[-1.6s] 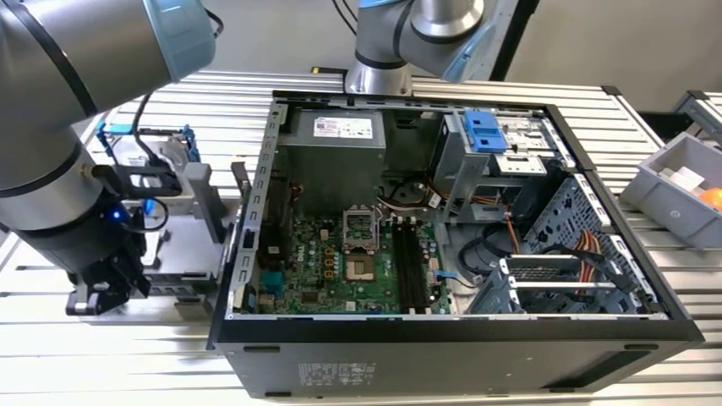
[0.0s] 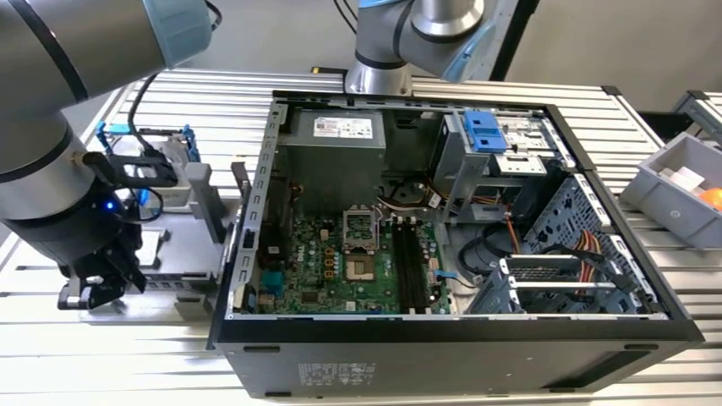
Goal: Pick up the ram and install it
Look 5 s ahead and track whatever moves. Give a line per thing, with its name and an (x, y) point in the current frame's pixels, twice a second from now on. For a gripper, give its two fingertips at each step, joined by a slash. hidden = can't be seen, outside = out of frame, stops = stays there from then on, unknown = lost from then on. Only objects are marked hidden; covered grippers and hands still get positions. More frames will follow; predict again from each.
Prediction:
RAM stick: (138, 284) (136, 283) (135, 282) (134, 280) (132, 279) (131, 277) (129, 276) (127, 274) (126, 273) stops
gripper: (134, 288)/(134, 288) (133, 287)/(133, 287) (132, 285)/(132, 285) (131, 284)/(131, 284) (129, 282)/(129, 282) (128, 280)/(128, 280) (127, 279)/(127, 279) (125, 277)/(125, 277) (123, 275)/(123, 275) (121, 272)/(121, 272) (120, 270)/(120, 270)

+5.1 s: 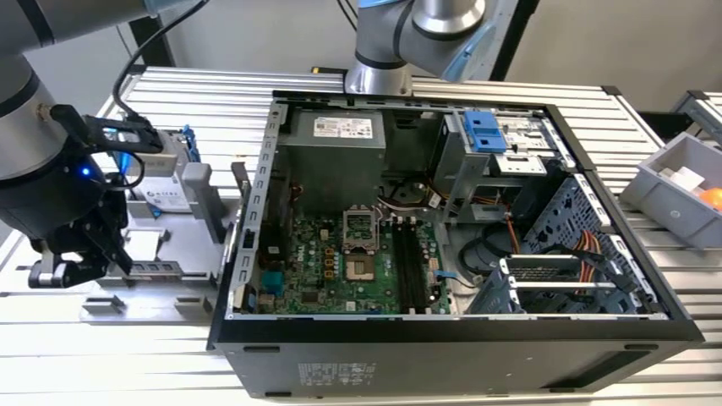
RAM stick: (123, 268) (121, 266) (120, 264) (118, 262) (116, 260) (114, 258) (112, 255) (110, 252) (108, 249) (105, 245) (103, 242)
gripper: (119, 269)/(119, 269) (118, 268)/(118, 268) (117, 266)/(117, 266) (115, 264)/(115, 264) (113, 262)/(113, 262) (111, 259)/(111, 259) (109, 256)/(109, 256) (107, 253)/(107, 253) (104, 250)/(104, 250) (102, 247)/(102, 247) (100, 244)/(100, 244)

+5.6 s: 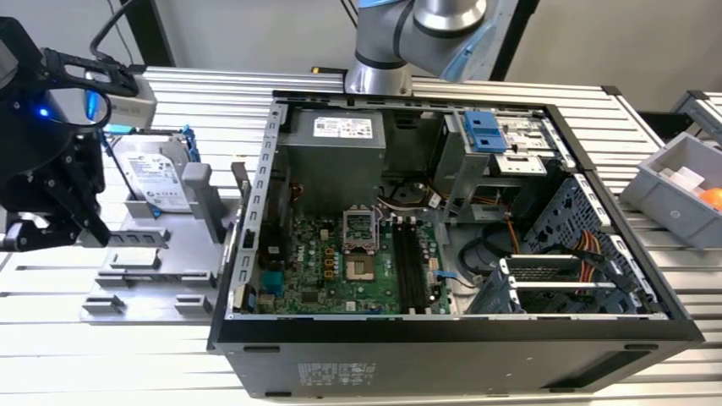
RAM stick: (100, 239) (98, 236) (96, 232) (93, 228) (90, 223) (87, 219) (83, 214) (79, 209) (75, 205) (74, 203) (84, 203)
gripper: (97, 240)/(97, 240) (95, 238)/(95, 238) (92, 234)/(92, 234) (87, 228)/(87, 228) (84, 223)/(84, 223) (87, 220)/(87, 220) (84, 217)/(84, 217) (80, 211)/(80, 211) (77, 207)/(77, 207) (77, 205)/(77, 205) (87, 205)/(87, 205)

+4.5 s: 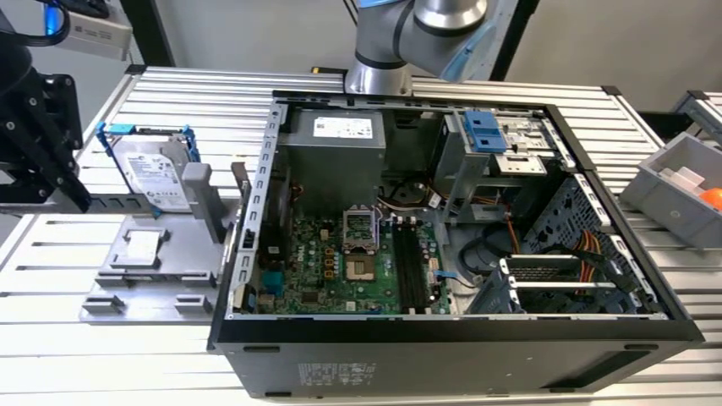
RAM stick: (74, 203) (84, 203) (96, 203) (105, 203) (109, 203) (109, 203) (117, 203) (126, 203) (138, 203) (150, 203) (158, 203)
gripper: (77, 205)/(77, 205) (87, 205)/(87, 205) (98, 205)/(98, 205) (108, 205)/(108, 205) (113, 205)/(113, 205) (113, 205)/(113, 205) (119, 205)/(119, 205) (129, 205)/(129, 205) (141, 205)/(141, 205) (152, 205)/(152, 205) (161, 204)/(161, 204)

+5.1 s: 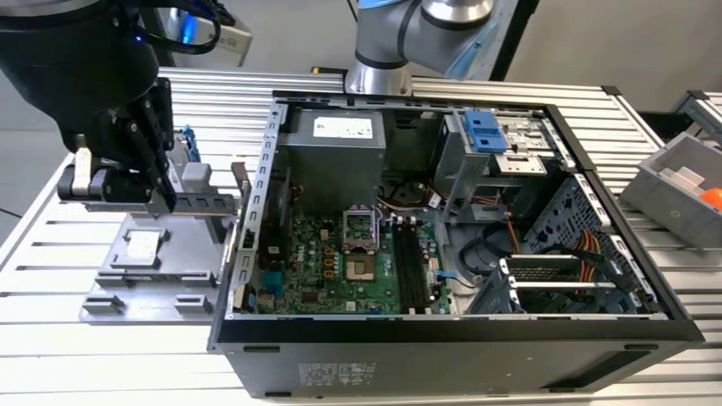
RAM stick: (160, 203) (171, 203) (181, 203) (190, 203) (200, 203) (209, 203) (219, 203) (229, 203) (239, 202) (249, 202) (260, 202)
gripper: (163, 204)/(163, 204) (175, 204)/(175, 204) (185, 204)/(185, 204) (196, 204)/(196, 204) (206, 204)/(206, 204) (215, 204)/(215, 204) (225, 204)/(225, 204) (234, 204)/(234, 204) (244, 204)/(244, 204) (254, 203)/(254, 203) (264, 203)/(264, 203)

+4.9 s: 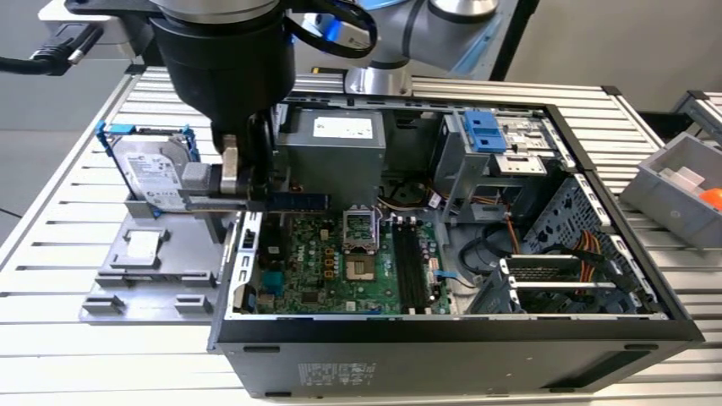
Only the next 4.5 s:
RAM stick: (257, 202) (269, 202) (281, 201) (292, 200) (303, 199) (312, 197) (321, 195) (329, 193) (338, 192) (346, 189)
gripper: (262, 203)/(262, 203) (273, 202)/(273, 202) (283, 202)/(283, 202) (294, 202)/(294, 202) (305, 201)/(305, 201) (316, 200)/(316, 200) (325, 198)/(325, 198) (333, 197)/(333, 197) (341, 195)/(341, 195) (349, 192)/(349, 192)

